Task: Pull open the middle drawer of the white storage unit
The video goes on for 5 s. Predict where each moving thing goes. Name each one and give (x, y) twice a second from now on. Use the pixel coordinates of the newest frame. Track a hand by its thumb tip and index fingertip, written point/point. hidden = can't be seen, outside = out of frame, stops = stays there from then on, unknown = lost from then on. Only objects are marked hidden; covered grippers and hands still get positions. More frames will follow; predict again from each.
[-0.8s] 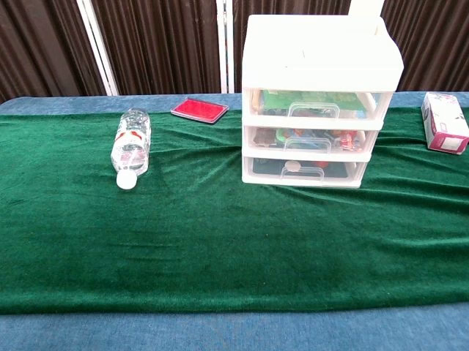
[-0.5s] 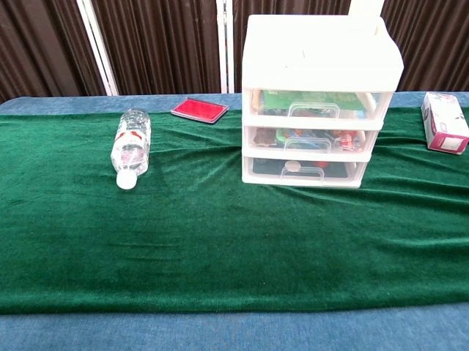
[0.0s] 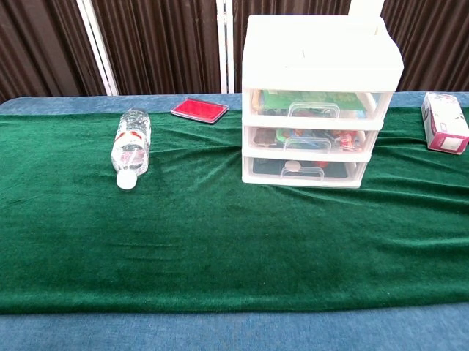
clear plastic drawer with green packets: (317, 102) (317, 102) (317, 102) (317, 102) (317, 102) (317, 102) (316, 101) (313, 102) (312, 105) (314, 110) (318, 112)
black and white robot hand: outside outside (416, 168)/(389, 121) (353, 158)/(339, 127) (314, 153)/(309, 126) (302, 143)/(299, 118) (298, 137)/(294, 115) (294, 133)/(288, 116) (295, 135)/(285, 119) (301, 143)/(286, 126) (310, 150)/(294, 128)

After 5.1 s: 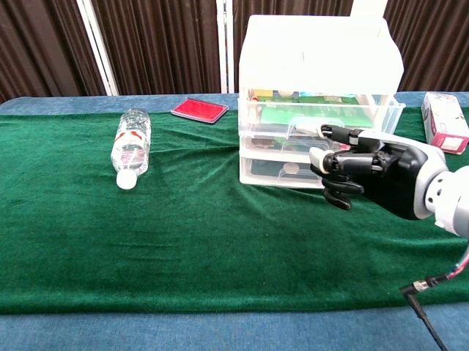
clear plastic drawer with green packets: (319, 113) (319, 114) (319, 114) (319, 114) (319, 114) (319, 115) (320, 121) (322, 127) (325, 131) stops
black and white robot hand: (311, 151)/(295, 128) (335, 154)/(323, 112) (356, 139)/(338, 98) (370, 130)/(347, 89) (368, 133)/(345, 93) (361, 141)/(337, 110) (357, 141)/(335, 127) (361, 143)/(339, 138) (368, 147)/(344, 144) outside outside

